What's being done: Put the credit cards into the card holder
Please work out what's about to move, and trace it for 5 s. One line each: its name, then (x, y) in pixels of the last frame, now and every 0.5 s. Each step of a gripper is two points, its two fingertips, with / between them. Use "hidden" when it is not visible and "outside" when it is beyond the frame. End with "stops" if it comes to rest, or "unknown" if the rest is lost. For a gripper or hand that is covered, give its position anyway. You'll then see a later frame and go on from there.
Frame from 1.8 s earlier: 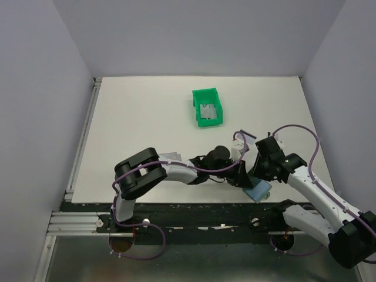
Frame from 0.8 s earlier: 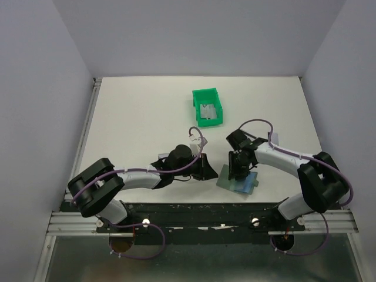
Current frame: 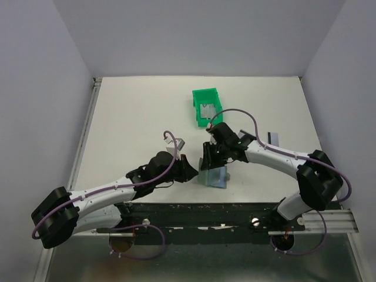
grey credit card with black stripe: hidden hidden hidden hidden hidden hidden (167, 172) (167, 171) (178, 180) (182, 186) (181, 187)
robot's left gripper: (197, 172)/(198, 172) (198, 167)/(199, 167) (222, 165)/(222, 165) (213, 176)/(213, 176) (204, 181)/(204, 181) (204, 179)/(204, 179) (176, 150)/(180, 149) (165, 166)/(166, 166) (181, 177)/(181, 177) (178, 191)/(178, 191) (171, 177)/(176, 176)
robot's right gripper: (202, 169)/(207, 168) (208, 170)/(213, 169) (220, 176)/(224, 176) (221, 174)/(225, 174) (226, 177)/(228, 178) (228, 176)/(230, 176) (225, 158)/(231, 158) (218, 156)/(225, 155) (221, 160)/(228, 159) stops

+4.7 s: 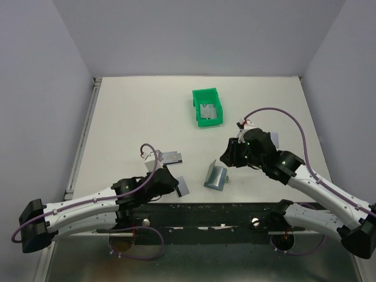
grey credit card with black stripe: (182, 186) (181, 187) (181, 188) (180, 191) (176, 194) (177, 194) (176, 195) (174, 197) stops
robot's left gripper: (174, 182)/(177, 181) (170, 172)/(176, 171) (182, 171)/(186, 171) (183, 184)/(186, 184) (178, 176)/(184, 176) (180, 177)/(185, 177) (184, 187)/(184, 187) (180, 194)/(180, 194) (177, 188)/(177, 188) (164, 181)/(164, 181) (170, 182)/(170, 182)
robot's right gripper: (221, 158)/(227, 157) (222, 160)/(229, 159) (222, 161)/(229, 160) (222, 162)/(229, 161) (221, 163)/(228, 162) (220, 166)/(227, 165) (220, 167)/(226, 166) (219, 167)/(225, 166) (216, 168)/(222, 167) (203, 183)/(209, 181) (203, 182)/(210, 181)

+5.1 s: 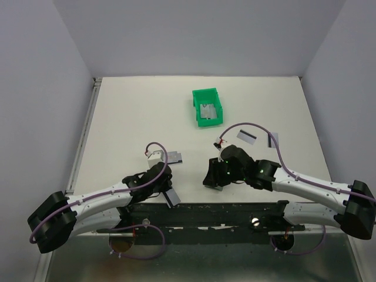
grey credit card with black stripe: (171, 197) (172, 201) (172, 201) (172, 201) (172, 201) (172, 202) (172, 202) (179, 187) (188, 172) stops
robot's left gripper: (171, 182)/(171, 182) (170, 186)/(170, 186) (166, 187)/(167, 187) (167, 190)/(167, 190) (169, 194)/(169, 194) (170, 195)/(170, 195) (170, 195)/(170, 195) (165, 185)/(173, 183) (168, 168)/(175, 167) (176, 161)/(183, 161) (187, 163)/(189, 163)
robot's right gripper: (204, 183)/(210, 181) (204, 186)/(211, 185) (188, 205)/(197, 203) (182, 206)/(192, 204) (177, 209)/(187, 207) (173, 209)/(181, 208) (176, 206)/(177, 206) (180, 194)/(180, 194) (195, 174)/(195, 174) (193, 178)/(193, 178) (193, 178)/(193, 178)

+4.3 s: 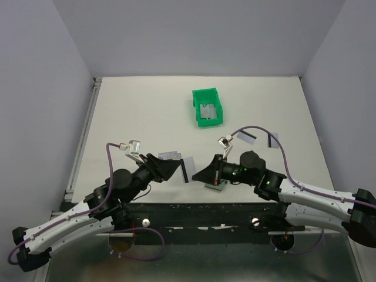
grey credit card with black stripe: (189, 170) (189, 170) (190, 171) (194, 174) (200, 174) (217, 171) (227, 173) (231, 176) stops
robot's left gripper: (173, 161)/(180, 161) (180, 161)/(185, 162) (190, 163)/(190, 163) (197, 169)/(197, 169) (199, 170)/(199, 170) (183, 161)/(188, 162) (185, 167)/(193, 168) (185, 170)/(192, 171) stops
robot's right gripper: (193, 177)/(193, 177) (193, 178)/(193, 178) (195, 178)/(195, 177) (199, 177)/(201, 173) (201, 175)/(201, 175) (220, 168)/(220, 168) (232, 173)/(232, 173) stops

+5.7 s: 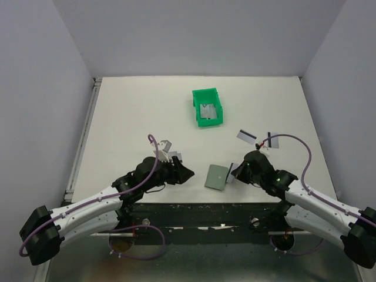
green card holder with blue sleeves: (216, 177) (215, 177) (209, 176) (203, 175) (202, 175) (200, 175) (196, 175) (194, 175) (193, 175) (191, 176) (190, 175)
grey credit card with black stripe: (233, 173) (226, 170) (216, 167) (209, 165) (205, 166) (199, 167) (194, 166) (192, 165) (193, 164) (198, 161) (204, 166)
robot's left gripper: (186, 172)/(194, 172) (187, 172)/(194, 173) (186, 173)/(193, 174) (186, 174)/(191, 174) (185, 174)/(190, 174) (183, 175)/(183, 175) (183, 174)/(183, 174) (192, 172)/(192, 172) (188, 176)/(188, 176) (183, 181)/(183, 181) (183, 182)/(183, 182)
robot's right gripper: (233, 172)/(233, 172) (227, 169)/(227, 169) (215, 167)/(215, 167) (209, 163)/(209, 163) (206, 166)/(206, 166) (199, 166)/(199, 166) (192, 164)/(192, 164) (192, 165)/(192, 165) (192, 164)/(192, 164) (200, 161)/(200, 161) (206, 166)/(206, 166)

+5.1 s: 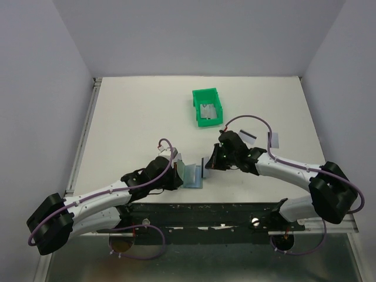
grey credit card with black stripe: (206, 167) (206, 169) (206, 169) (205, 167) (204, 167) (203, 167) (201, 167) (197, 166) (193, 165) (189, 164) (186, 165)
robot's right gripper: (206, 167)/(206, 167) (206, 168)/(206, 168) (206, 168)/(206, 168) (205, 165)/(205, 165) (205, 166)/(205, 166) (204, 167)/(204, 167) (201, 166)/(201, 166) (198, 165)/(198, 165) (194, 163)/(194, 163) (189, 164)/(189, 164) (186, 165)/(186, 165)

